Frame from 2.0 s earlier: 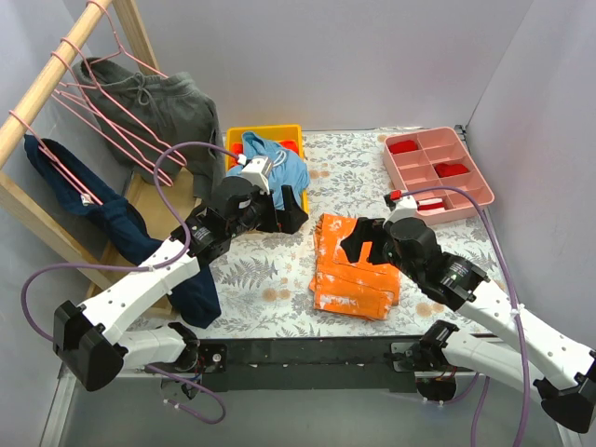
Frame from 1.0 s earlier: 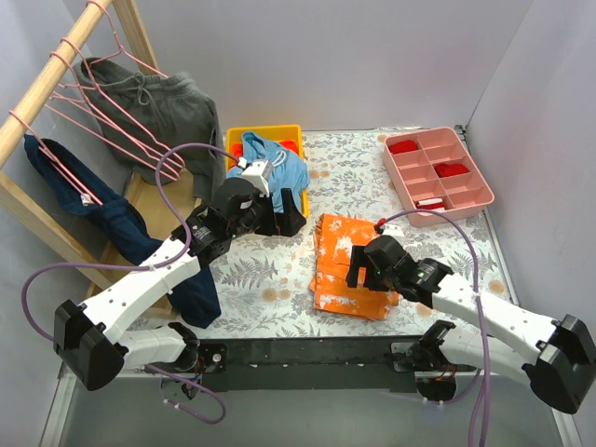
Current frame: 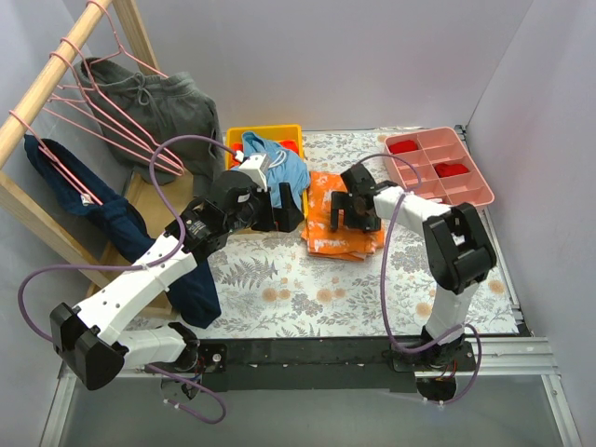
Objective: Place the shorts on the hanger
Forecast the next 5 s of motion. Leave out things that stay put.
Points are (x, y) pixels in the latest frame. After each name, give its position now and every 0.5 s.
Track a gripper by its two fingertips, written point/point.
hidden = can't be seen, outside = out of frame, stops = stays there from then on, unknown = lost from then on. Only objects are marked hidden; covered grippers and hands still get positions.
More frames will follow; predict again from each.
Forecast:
orange and white folded shorts: (343, 216) (343, 191) (343, 170) stops
light blue drawstring shorts: (272, 174) (272, 174) (272, 174) (273, 177) (273, 178) (273, 161) (278, 141) (292, 180) (302, 248) (302, 270) (301, 272)
robot's left gripper: (272, 214)/(304, 216) (273, 221)/(304, 221) (254, 208)/(285, 200) (254, 182)/(273, 176) (267, 171)/(269, 171) (270, 109)/(271, 109) (289, 73)/(291, 73) (288, 132)/(289, 133) (281, 318)/(294, 315) (294, 287)/(307, 287) (298, 329)/(321, 336)
robot's right gripper: (336, 229)/(363, 231) (336, 185)/(362, 185) (336, 161)/(362, 159) (334, 146)/(362, 143) (338, 155)/(366, 151) (339, 152)/(368, 148) (345, 145)/(376, 141) (369, 147)/(402, 148) (340, 259)/(366, 257) (347, 268)/(370, 266) (339, 272)/(361, 268)

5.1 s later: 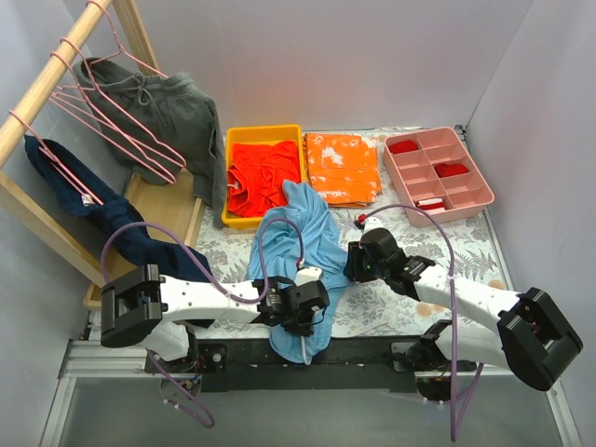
light blue drawstring shorts: (301, 272) (311, 230) (326, 205) (329, 240) (331, 249) stops
robot's left gripper: (306, 330)/(310, 331) (296, 225)/(298, 225) (274, 151)/(277, 151) (299, 223)/(301, 224) (288, 179)/(311, 184) (177, 103)/(208, 91) (134, 113)/(158, 97) (140, 117)/(159, 102) (134, 119)/(155, 103) (132, 128)/(152, 111) (146, 122)/(154, 114)
robot's right gripper: (345, 270)/(353, 269) (375, 164)/(375, 164) (393, 133)/(393, 133) (381, 218)/(386, 219) (368, 199)/(390, 204) (357, 194)/(379, 196) (340, 196)/(362, 196) stops

